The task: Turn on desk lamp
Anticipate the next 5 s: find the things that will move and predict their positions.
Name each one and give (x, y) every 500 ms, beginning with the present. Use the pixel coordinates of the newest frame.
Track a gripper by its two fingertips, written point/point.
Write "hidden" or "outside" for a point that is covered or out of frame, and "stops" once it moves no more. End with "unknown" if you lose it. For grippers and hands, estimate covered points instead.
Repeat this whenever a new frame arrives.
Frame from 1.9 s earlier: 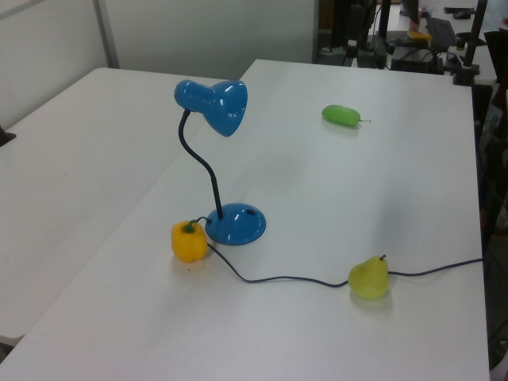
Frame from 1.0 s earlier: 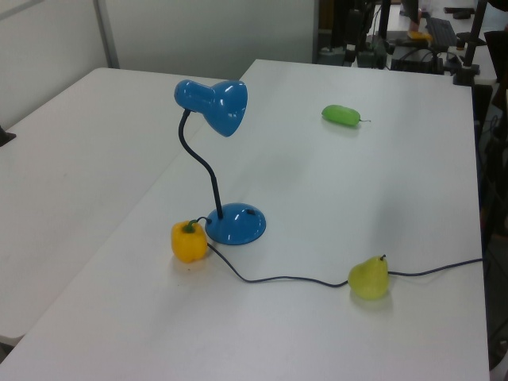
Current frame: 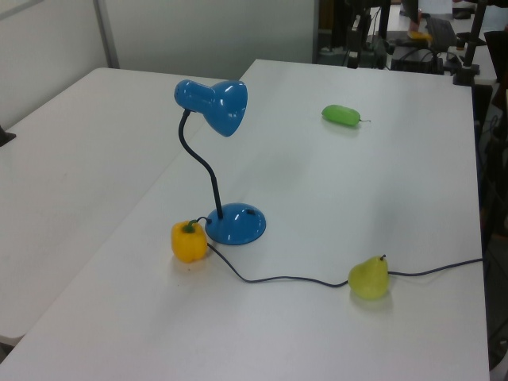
gripper: (352, 68)/(352, 68) (341, 90)/(341, 90) (305, 137)/(305, 137) (283, 165)/(283, 165) (264, 192)/(264, 193) (257, 206)/(257, 206) (251, 207)/(251, 208) (249, 211)/(249, 211) stops

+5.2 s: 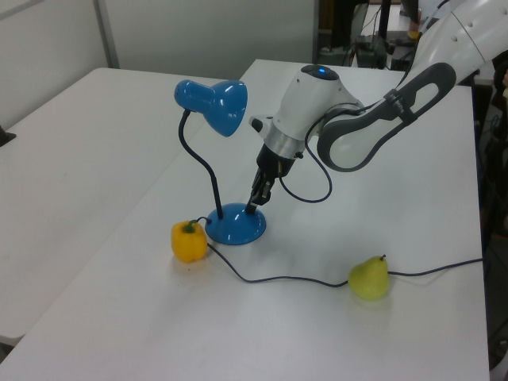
gripper: (249, 211)/(249, 211) (249, 210)/(249, 210) (249, 211)/(249, 211) (249, 211)/(249, 211) (248, 211)/(248, 212) (248, 211)/(248, 211) (258, 208)/(258, 208) (264, 207)/(264, 207) (258, 206)/(258, 207) (251, 210)/(251, 210) (246, 209)/(246, 209)

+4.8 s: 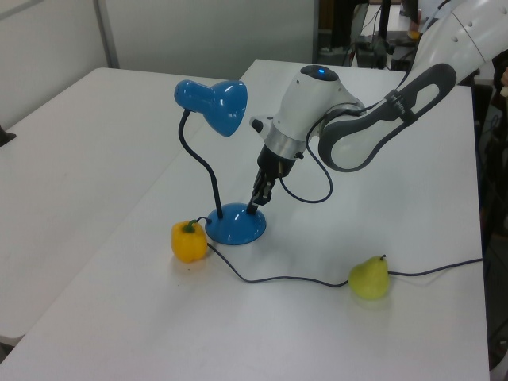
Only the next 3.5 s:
gripper: (250, 210)/(250, 211) (245, 210)/(245, 210) (245, 208)/(245, 208) (280, 202)/(280, 204) (322, 168)/(324, 186) (355, 116)/(355, 132) (387, 65)/(381, 75) (357, 55)/(346, 64)

